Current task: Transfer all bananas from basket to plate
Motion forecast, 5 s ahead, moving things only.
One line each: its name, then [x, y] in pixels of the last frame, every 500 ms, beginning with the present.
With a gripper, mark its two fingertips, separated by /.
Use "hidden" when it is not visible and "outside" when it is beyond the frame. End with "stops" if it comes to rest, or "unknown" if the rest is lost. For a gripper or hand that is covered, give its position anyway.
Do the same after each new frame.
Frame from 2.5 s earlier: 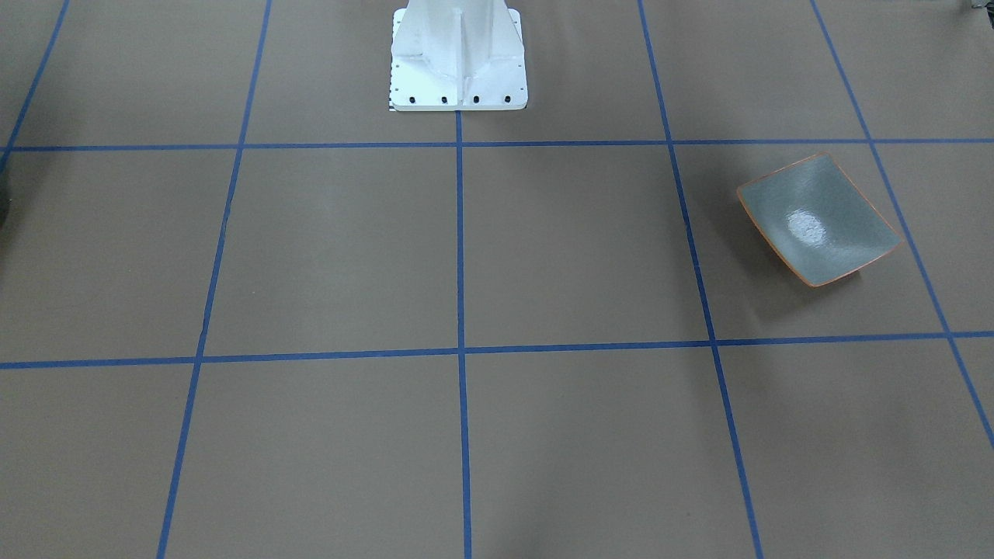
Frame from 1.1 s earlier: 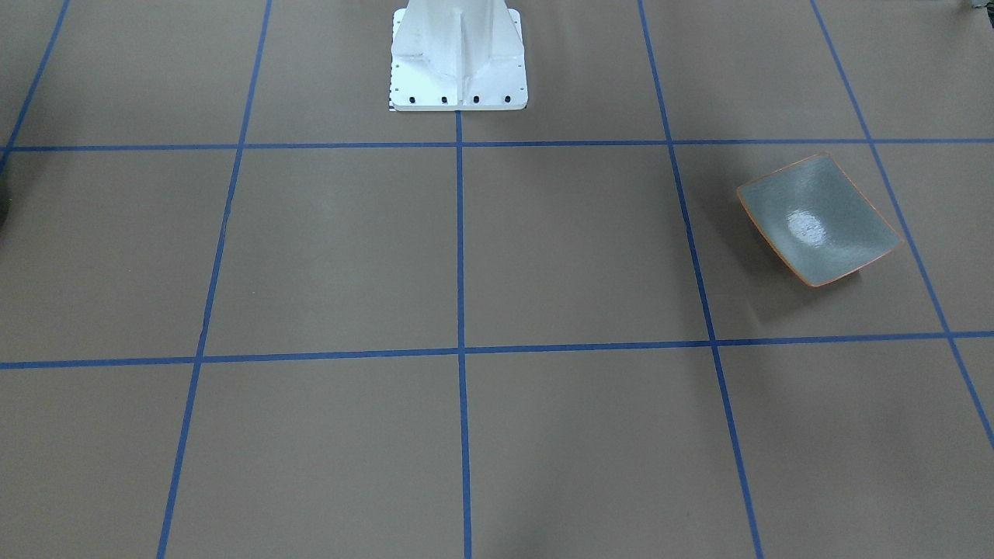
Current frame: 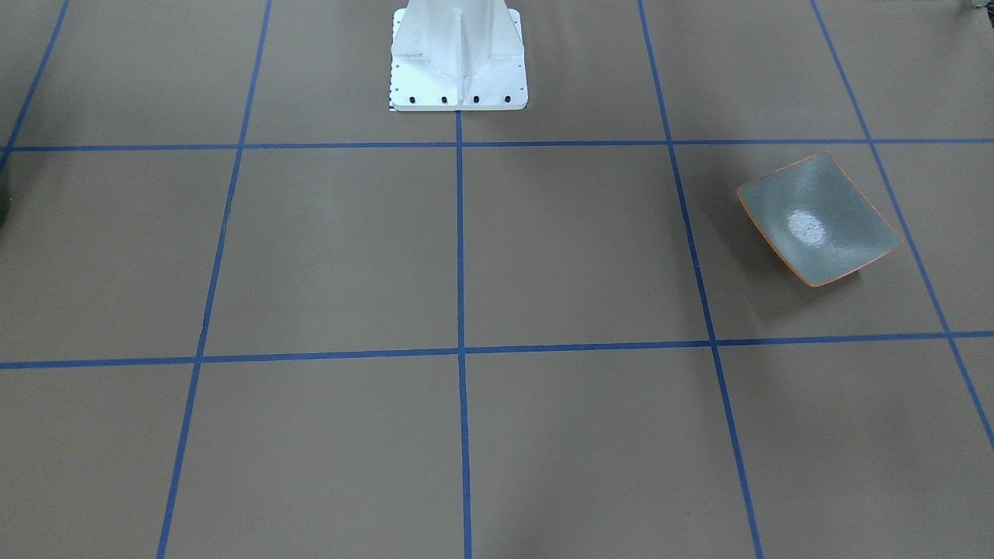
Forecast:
robot's left gripper: outside outside outside outside outside outside outside outside outside [930, 305]/[876, 283] [731, 284]/[683, 256]
robot's right gripper: outside outside outside outside outside outside outside outside [38, 315]/[5, 325] [262, 253]/[235, 263] [353, 206]/[329, 217]

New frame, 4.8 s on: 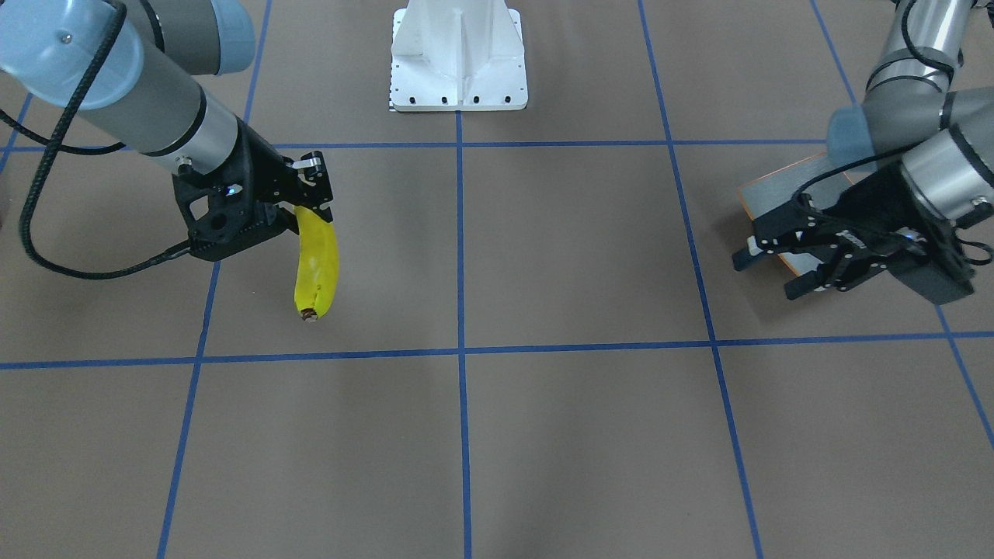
yellow banana: [315, 259] [376, 221] [398, 203] [416, 189] [424, 178] [425, 171] stops
robot's left gripper: [789, 293]/[740, 265] [631, 268]/[585, 243] [531, 240]/[487, 215] [477, 211]/[436, 183] [448, 197]/[407, 167] [441, 204]/[399, 176] [434, 201]/[396, 176] [429, 198]/[396, 177] [423, 196]/[405, 185] stops
robot's right gripper: [327, 219]/[301, 229] [388, 185]/[365, 196] [422, 154]/[399, 167] [429, 148]/[407, 161] [432, 139]/[410, 152] [432, 128]/[410, 142] [430, 128]/[409, 142] [429, 129]/[408, 143] [429, 131]/[406, 145] [440, 126]/[388, 152] [432, 121]/[375, 149]

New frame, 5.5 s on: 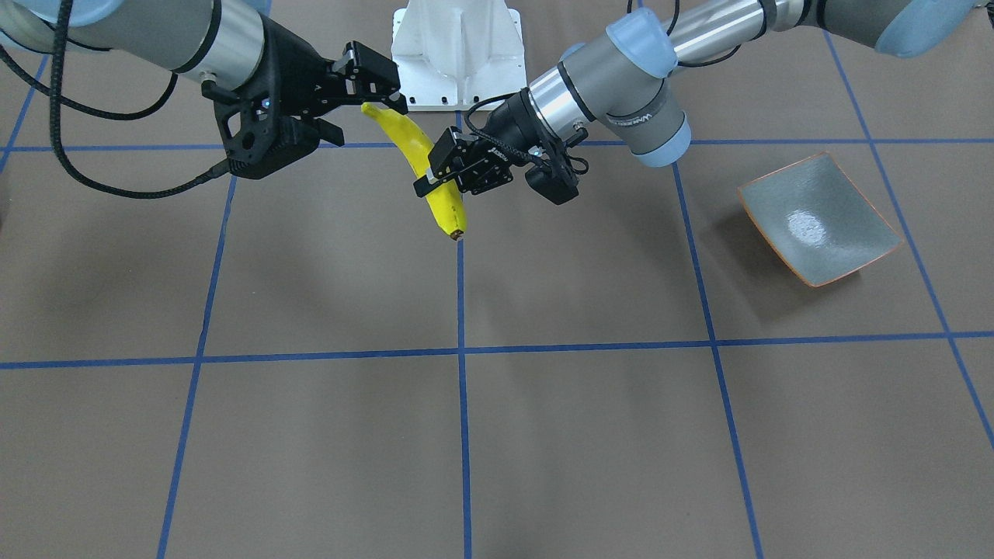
yellow banana: [426, 166] [565, 192] [705, 217] [773, 214] [814, 202] [815, 206] [816, 210] stops
robot's left gripper: [432, 200]/[418, 192] [536, 245]/[523, 241] [713, 252]/[703, 251] [798, 226]/[787, 225] [822, 223]/[809, 222] [831, 227]/[817, 226] [855, 225]/[830, 224] [933, 226]/[898, 222] outside/[964, 250] outside/[977, 264] outside/[973, 268]
robot's right gripper: [404, 110]/[346, 140] [321, 130]/[262, 158] [238, 225]/[172, 240] [175, 266]/[107, 278] [167, 268]/[99, 280] [169, 267]/[101, 280] [169, 268]/[101, 280] [152, 271]/[84, 283] [51, 266]/outside outside outside

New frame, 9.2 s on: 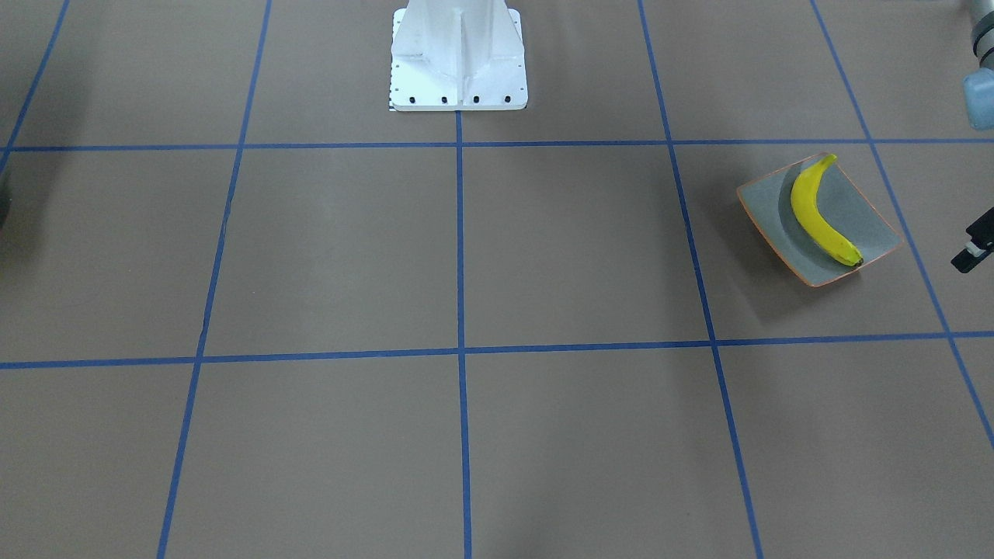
yellow banana: hidden hidden hidden hidden hidden hidden [224, 295] [296, 243] [342, 208] [363, 192] [383, 175]
robot's left gripper: outside/[960, 269] outside/[960, 269] outside/[959, 269] outside/[959, 269] [986, 288]/[941, 285] [891, 324]/[845, 321] [708, 323]/[662, 319] [544, 273]/[504, 269] [451, 214]/[409, 202] [428, 195]/[385, 180] [425, 197]/[382, 183]
robot's right gripper: outside outside outside outside outside outside [201, 289]/[173, 298] [320, 204]/[295, 213] [366, 171]/[342, 182] [385, 157]/[361, 168] [396, 137]/[373, 149]

